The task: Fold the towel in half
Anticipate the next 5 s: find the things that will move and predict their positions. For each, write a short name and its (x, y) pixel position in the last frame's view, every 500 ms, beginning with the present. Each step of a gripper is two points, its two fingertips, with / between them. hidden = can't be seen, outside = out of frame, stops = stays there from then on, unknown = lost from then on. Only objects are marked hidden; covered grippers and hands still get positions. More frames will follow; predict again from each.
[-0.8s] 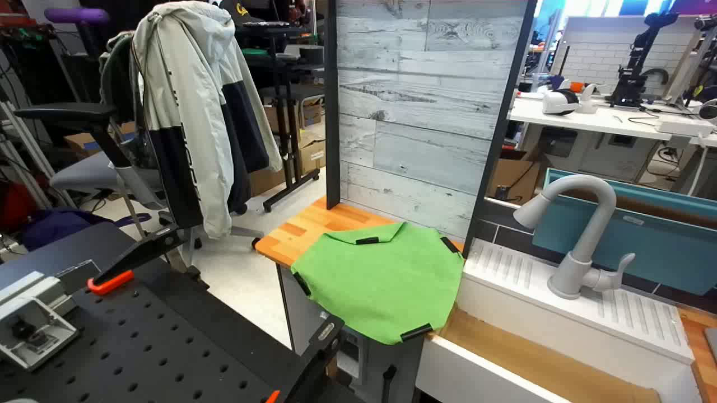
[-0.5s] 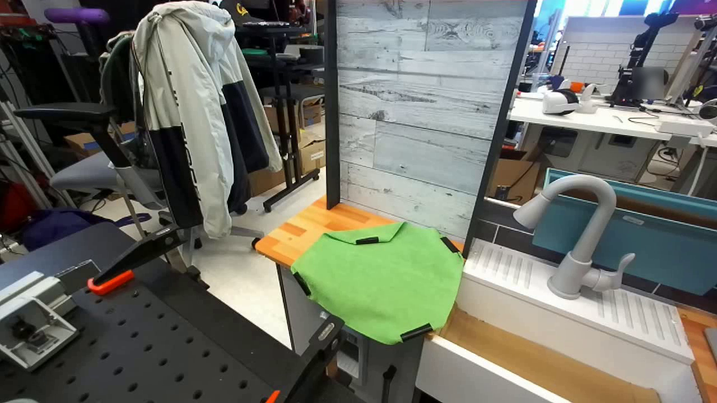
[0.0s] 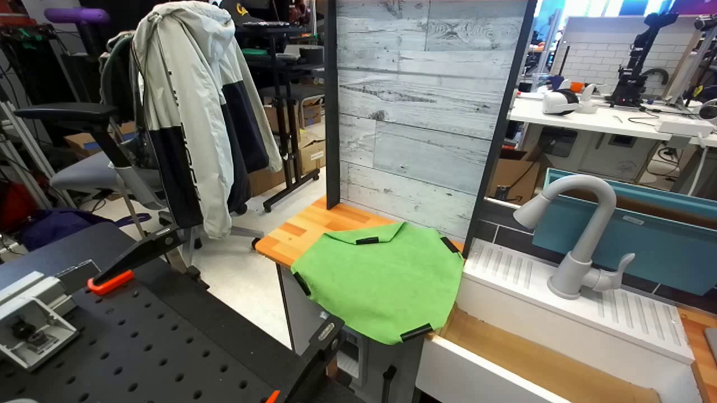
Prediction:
gripper: outside outside outside (343, 120)/(309, 91) (373, 179)/(349, 147) (396, 221)/(379, 188) (397, 249)/(385, 217) (385, 254)/(376, 224) (382, 253)/(373, 225) (383, 252)/(376, 231) (383, 242)/(381, 238)

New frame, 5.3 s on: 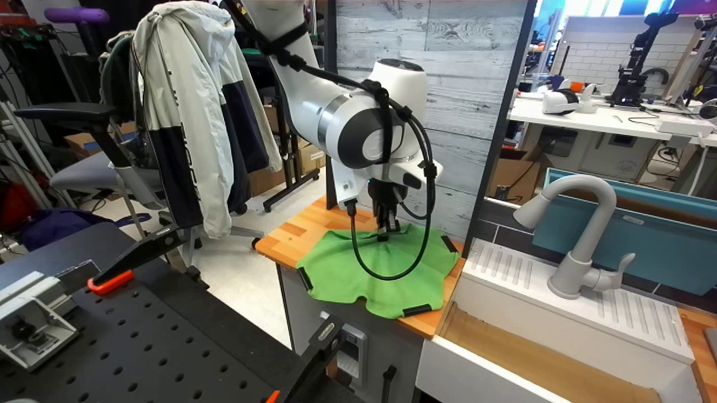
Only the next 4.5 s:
green towel: (379, 268) (376, 262) (371, 251) (370, 258) (372, 274) (374, 288) (370, 294) (366, 299) stops
gripper: (382, 240)/(381, 239) (379, 231)/(379, 230) (377, 212)/(377, 211) (378, 220)/(377, 218) (383, 256)/(382, 254) (388, 296)/(387, 294) (387, 323)/(384, 314) (392, 333)/(382, 298) (397, 328)/(383, 283) (402, 296)/(386, 255)

